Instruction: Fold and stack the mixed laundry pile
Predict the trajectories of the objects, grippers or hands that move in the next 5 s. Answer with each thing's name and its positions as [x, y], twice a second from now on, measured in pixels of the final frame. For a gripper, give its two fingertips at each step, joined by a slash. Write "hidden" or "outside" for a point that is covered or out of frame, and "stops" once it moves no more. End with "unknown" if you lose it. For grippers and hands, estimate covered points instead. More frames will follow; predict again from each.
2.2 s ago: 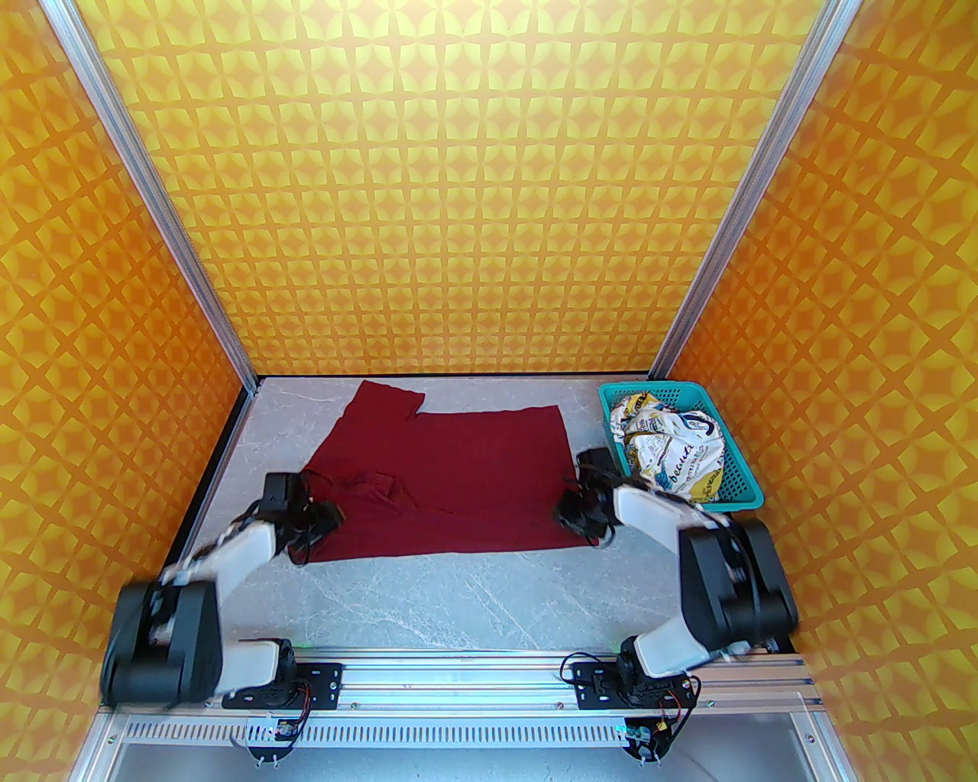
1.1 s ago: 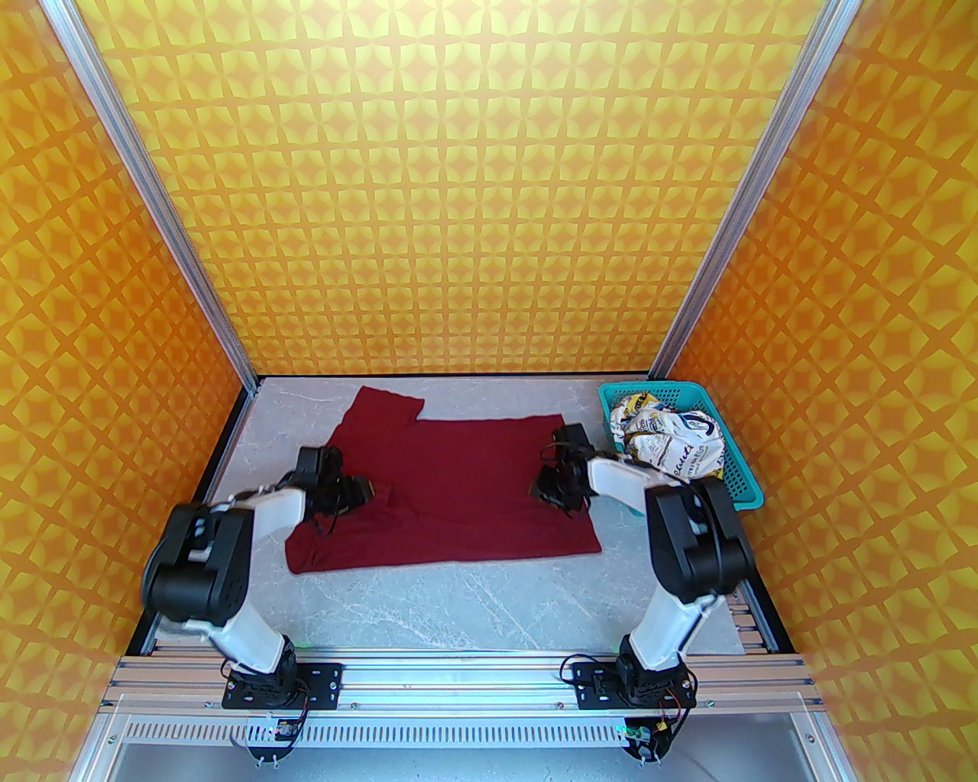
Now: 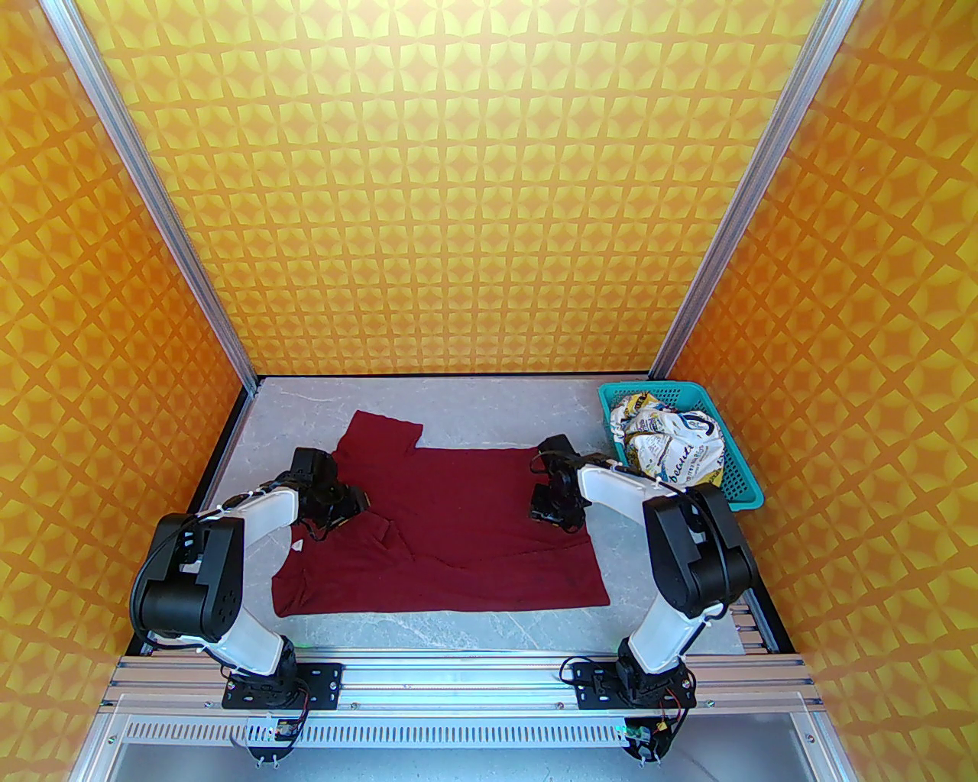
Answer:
left gripper: [368, 503]/[364, 509] [373, 480]/[368, 486] [378, 457]/[372, 464] [377, 433]/[371, 441] [370, 410]/[364, 417] [369, 406]/[361, 414] [368, 413]/[360, 421] [365, 418]/[358, 424] [363, 420]/[357, 425] stops
right gripper: [530, 513]/[536, 519] [528, 491]/[535, 498] [526, 470]/[533, 476] [529, 450]/[538, 456] [540, 432]/[552, 439] [544, 428]/[560, 435] [546, 431]/[561, 437] [548, 432]/[562, 438] stops

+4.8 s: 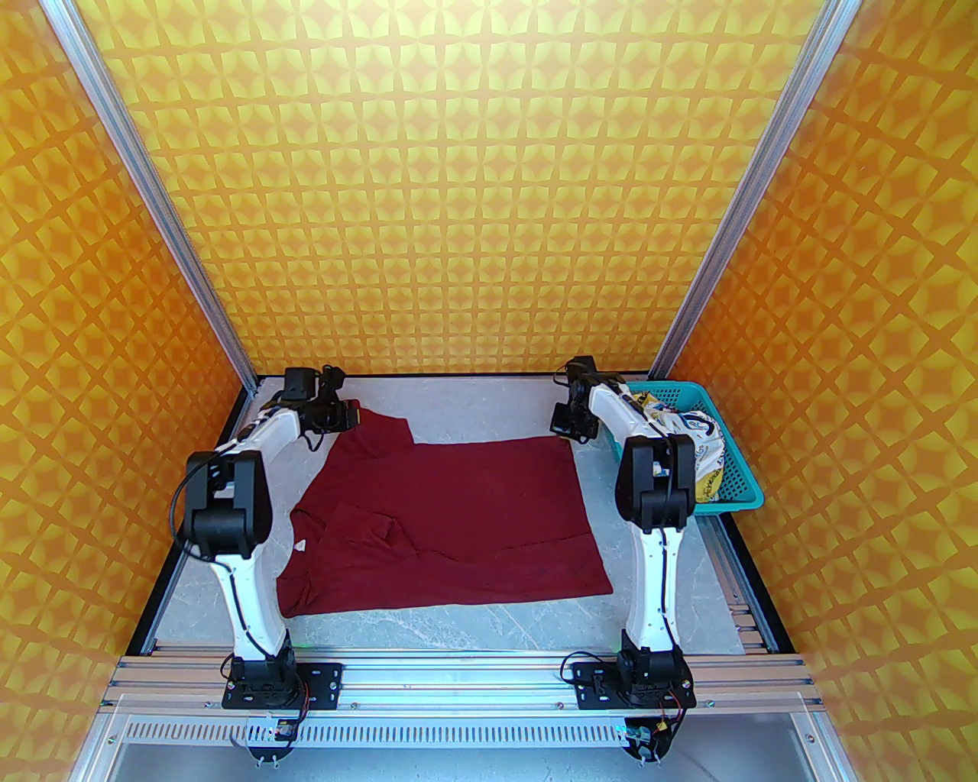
dark red t-shirt: [440, 519] [440, 519] [440, 522] [441, 532] [442, 541] stops
left gripper: [359, 415]/[356, 422] [355, 420]/[353, 426] [347, 435]/[345, 441] [340, 459]/[339, 465] [335, 487]/[329, 502] [362, 480]/[354, 495] [390, 481]/[378, 488] [390, 484]/[381, 487] [387, 482]/[381, 485] [393, 493]/[387, 503] [384, 477]/[371, 483]
right gripper: [555, 432]/[562, 437] [558, 434]/[565, 438] [569, 441]/[575, 446] [572, 463]/[578, 468] [571, 489]/[577, 496] [564, 483]/[574, 493] [554, 481]/[566, 490] stops

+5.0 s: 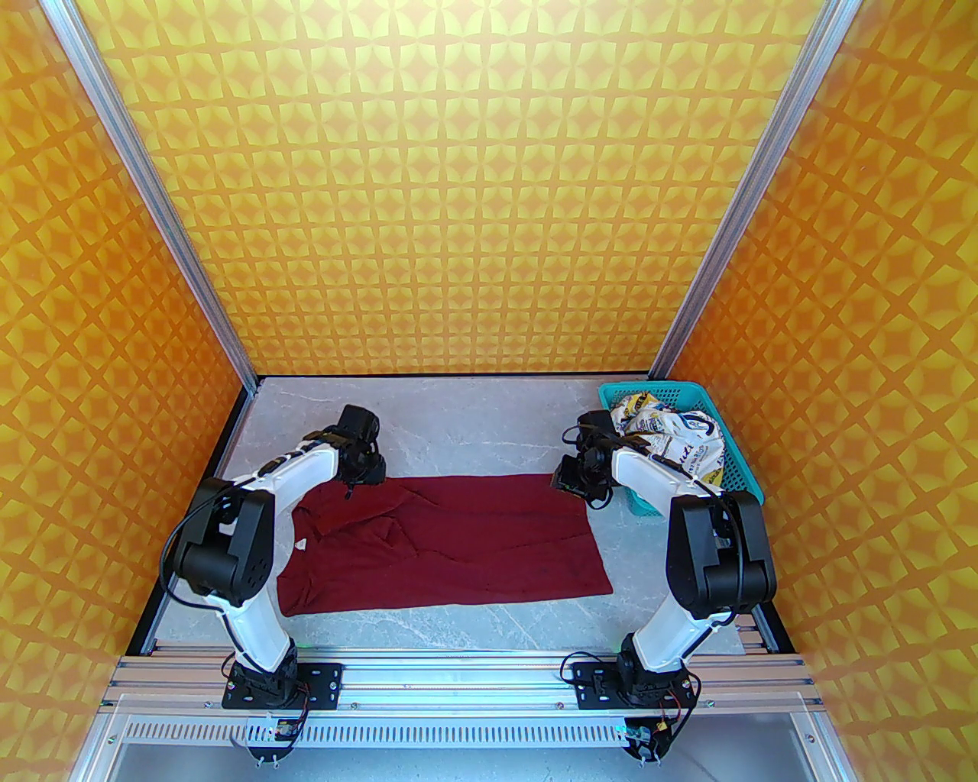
dark red t-shirt: [442, 542] [442, 542] [442, 542] [442, 542] [442, 542] [442, 542] [442, 542] [441, 541] [439, 537] [437, 529] [437, 518]
left gripper: [384, 477]/[371, 483] [389, 477]/[377, 483] [394, 478]/[382, 483] [397, 484]/[386, 488] [396, 490]/[388, 494] [393, 493]/[384, 498] [376, 493]/[365, 500] [343, 487]/[334, 495] [327, 480]/[319, 489] [327, 479]/[320, 488] [336, 489]/[329, 498]

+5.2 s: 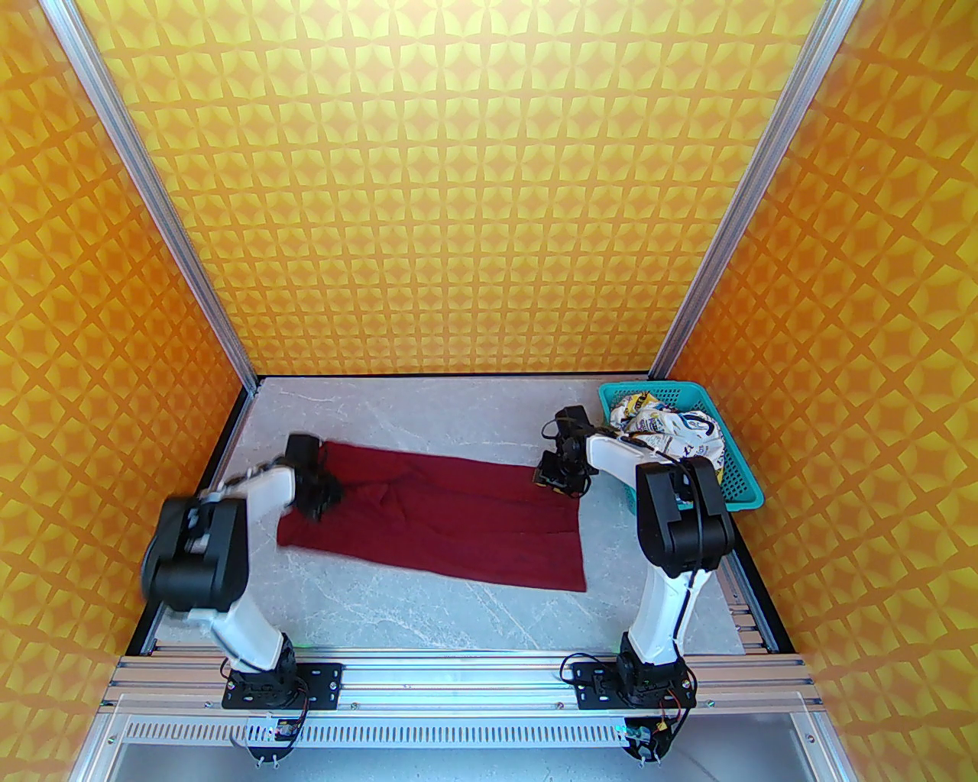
dark red t-shirt: [437, 513] [426, 507] [414, 501] [416, 507] [410, 528] [416, 518] stops
left gripper: [339, 493]/[333, 503] [347, 444]/[341, 453] [355, 394]/[348, 403] [361, 415]/[355, 423] [388, 415]/[384, 423] [411, 406]/[406, 414] [428, 405]/[423, 412] [425, 392]/[422, 405] [417, 406]/[415, 421] [405, 420]/[402, 436] [391, 437]/[388, 452]
right gripper: [536, 480]/[544, 486] [508, 501]/[515, 508] [480, 522]/[486, 530] [475, 541]/[481, 548] [458, 590]/[465, 599] [475, 513]/[481, 525] [468, 434]/[475, 443] [464, 428]/[471, 436] [467, 433]/[472, 439] [463, 431]/[468, 436] [448, 427]/[453, 434]

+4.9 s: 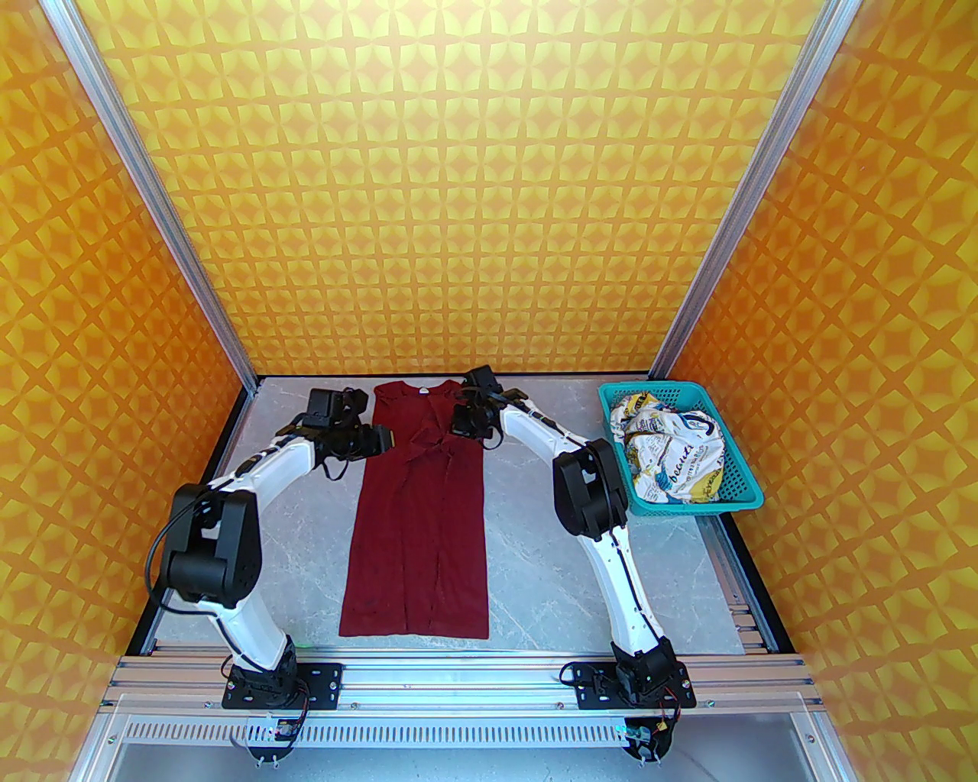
dark red t-shirt: [420, 512] [420, 512] [420, 512] [420, 512] [420, 512] [420, 512] [420, 512] [420, 512] [421, 503] [422, 482] [423, 461]
left gripper: [393, 434]/[390, 449] [383, 449]/[380, 464] [377, 472]/[374, 487] [381, 525]/[377, 541] [376, 562]/[371, 579] [367, 612]/[342, 635] [364, 617]/[342, 635] [363, 620]/[348, 631] [366, 594]/[360, 600] [371, 533]/[367, 539] [376, 472]/[373, 478]
right gripper: [452, 428]/[457, 434] [432, 425]/[437, 435] [423, 437]/[427, 451] [457, 507]/[463, 521] [466, 564]/[474, 579] [475, 626]/[495, 641] [468, 623]/[487, 640] [467, 623]/[481, 636] [473, 599]/[479, 606] [475, 533]/[480, 540] [476, 468]/[481, 474]

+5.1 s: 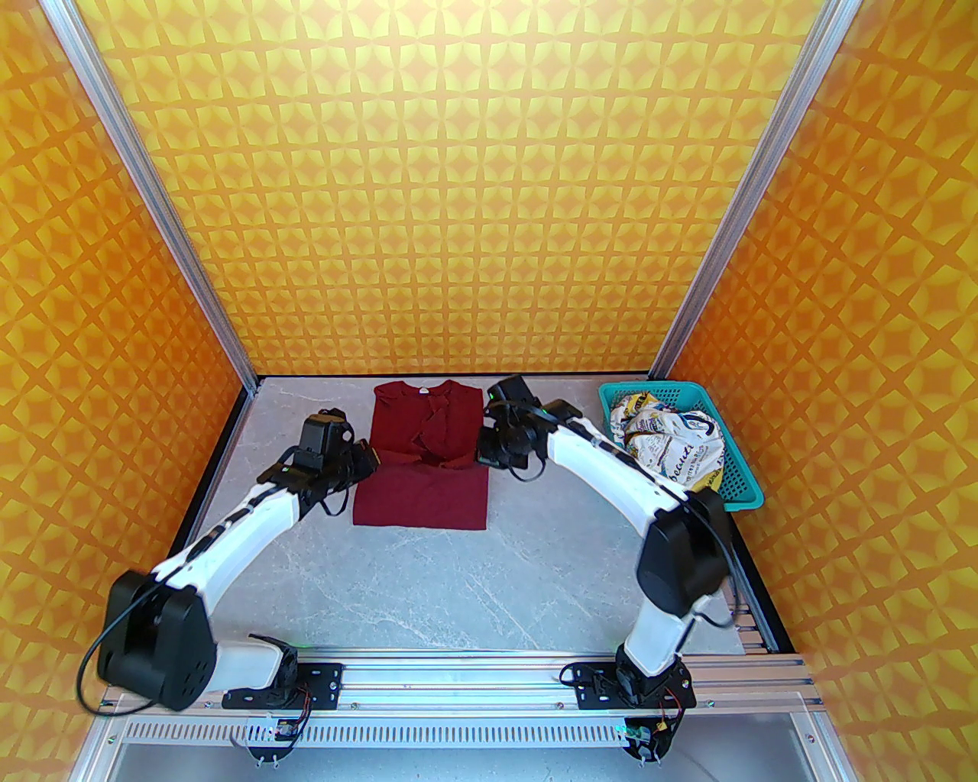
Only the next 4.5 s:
left gripper: [377, 460]/[374, 466] [375, 446]/[372, 453] [379, 437]/[374, 449] [393, 432]/[388, 444] [397, 448]/[394, 455] [379, 461]/[374, 475] [375, 506]/[367, 523] [370, 503]/[364, 517] [371, 505]/[367, 513] [370, 527]/[365, 536]
right gripper: [477, 455]/[481, 461] [467, 445]/[473, 452] [465, 434]/[477, 446] [440, 437]/[449, 449] [454, 434]/[462, 441] [480, 452]/[491, 466] [479, 505]/[496, 525] [471, 504]/[486, 521] [476, 509]/[482, 517] [485, 528]/[492, 535]

